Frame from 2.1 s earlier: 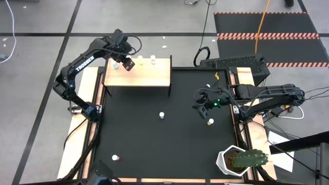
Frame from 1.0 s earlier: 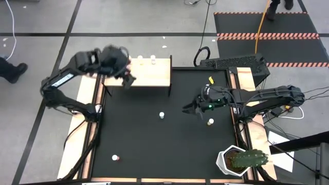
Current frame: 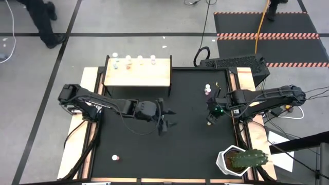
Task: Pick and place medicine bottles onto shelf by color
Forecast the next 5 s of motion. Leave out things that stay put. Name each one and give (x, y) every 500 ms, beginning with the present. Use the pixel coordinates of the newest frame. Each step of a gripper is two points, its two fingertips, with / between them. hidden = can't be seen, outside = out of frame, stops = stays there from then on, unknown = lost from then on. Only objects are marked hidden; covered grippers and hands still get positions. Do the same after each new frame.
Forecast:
yellow medicine bottle with white cap: (210, 122) (210, 122) (207, 121) (199, 117) (190, 114) (183, 113) (177, 111) (179, 104) (180, 96) (181, 93) (181, 91)
left gripper: (176, 114)/(177, 123) (174, 110)/(175, 119) (173, 108)/(175, 117) (176, 108)/(177, 117) (179, 108)/(178, 117) (179, 110)/(178, 118) (178, 110)/(176, 118) (180, 102)/(179, 111) (183, 95)/(182, 104) (184, 93)/(184, 101) (184, 93)/(184, 99)
right gripper: (207, 115)/(207, 102) (207, 120)/(207, 110) (205, 122)/(205, 114) (197, 119)/(197, 112) (190, 117)/(190, 110) (183, 115)/(183, 109) (178, 113)/(178, 106) (180, 106)/(180, 99) (182, 99)/(183, 91) (181, 99)/(181, 91) (180, 97)/(180, 91)

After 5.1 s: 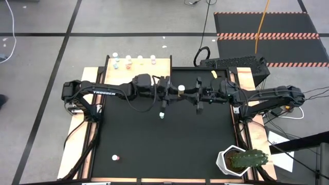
yellow medicine bottle with white cap: (181, 90) (184, 95) (182, 95) (182, 95) (182, 95) (182, 95) (177, 87) (162, 70) (143, 62) (139, 64) (140, 65)
left gripper: (184, 93)/(184, 98) (176, 79)/(176, 90) (179, 86)/(178, 96) (181, 89)/(181, 98) (183, 90)/(183, 98) (184, 92)/(184, 97) (178, 84)/(179, 89) (160, 65)/(164, 71) (143, 58)/(147, 62) (141, 60)/(144, 64) (140, 60)/(143, 63)
right gripper: (180, 96)/(180, 91) (182, 99)/(182, 94) (181, 99)/(182, 94) (181, 99)/(181, 95) (181, 100)/(181, 95) (181, 99)/(181, 94) (182, 97)/(184, 89) (184, 91)/(188, 80) (184, 87)/(189, 77) stops

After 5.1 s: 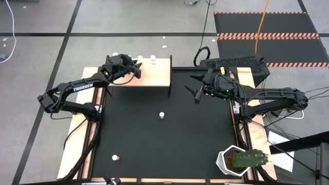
left gripper: (139, 60)/(142, 63) (139, 60)/(144, 64) (133, 53)/(140, 60) (136, 54)/(143, 63) (143, 59)/(150, 70) (144, 58)/(152, 69) (141, 52)/(149, 63) stops
right gripper: (184, 85)/(190, 76) (184, 85)/(190, 76) (184, 86)/(190, 77) (191, 87)/(195, 79) (202, 89)/(205, 80) (206, 90)/(210, 83) (205, 92)/(211, 87) (205, 91)/(212, 89) (206, 91)/(212, 91) stops

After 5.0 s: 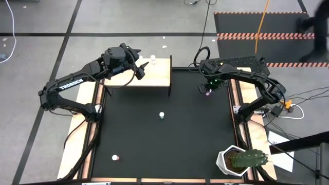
purple medicine bottle with white cap: (209, 92) (209, 92) hidden (197, 105) (192, 113) (187, 121) (189, 116) (191, 104) (192, 95) stops
left gripper: (141, 50)/(149, 62) (143, 51)/(150, 62) (154, 62)/(160, 74) (182, 95)/(180, 108) (185, 108)/(182, 117) (187, 121)/(185, 126) (188, 116)/(186, 121) (191, 105)/(190, 111) (192, 96)/(191, 102) (191, 92)/(190, 99) (191, 92)/(190, 98)
right gripper: (207, 90)/(212, 91) (206, 90)/(211, 91) (204, 93)/(207, 92) (198, 107)/(197, 103) (193, 115)/(192, 110) (189, 123)/(188, 117) (190, 119)/(189, 111) (192, 109)/(192, 100) (192, 102)/(193, 91) (189, 99)/(191, 90) (189, 97)/(191, 90)

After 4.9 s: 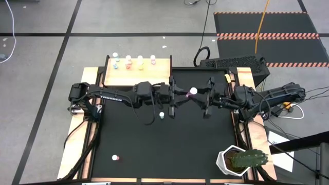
purple medicine bottle with white cap: (191, 92) (191, 91) (188, 94) (182, 99) (182, 99) (182, 97) (179, 85) (167, 65) (157, 57) (153, 63) (153, 66)
left gripper: (191, 93)/(190, 99) (191, 88)/(191, 98) (178, 79)/(180, 95) (185, 95)/(185, 105) (185, 95)/(185, 103) (185, 94)/(185, 99) (181, 81)/(181, 87) (168, 60)/(171, 65) (157, 51)/(160, 54) (153, 57)/(157, 61) (153, 62)/(156, 65)
right gripper: (189, 97)/(191, 90) (188, 95)/(190, 90) (185, 97)/(186, 93) (181, 102)/(182, 98) (181, 102)/(182, 97) (179, 100)/(181, 94) (179, 98)/(183, 89) (185, 91)/(190, 82) (187, 84)/(193, 75) (188, 81)/(195, 73) (188, 78)/(195, 70)

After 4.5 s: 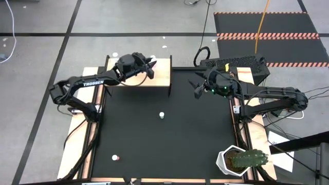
left gripper: (153, 58)/(157, 61) (153, 62)/(156, 65) (152, 60)/(155, 63) (152, 59)/(156, 63) (150, 57)/(155, 62) (145, 61)/(150, 69) (131, 92)/(132, 103) (115, 130)/(108, 139) (122, 142)/(113, 152) (148, 121)/(144, 133) (160, 113)/(159, 124)
right gripper: (188, 81)/(195, 72) (188, 77)/(195, 70) (188, 77)/(195, 69) (187, 77)/(195, 69) (187, 78)/(195, 70) (185, 85)/(191, 77) (183, 106)/(186, 98) (184, 116)/(186, 109) (191, 113)/(194, 106) (190, 108)/(194, 101) (190, 108)/(194, 102)

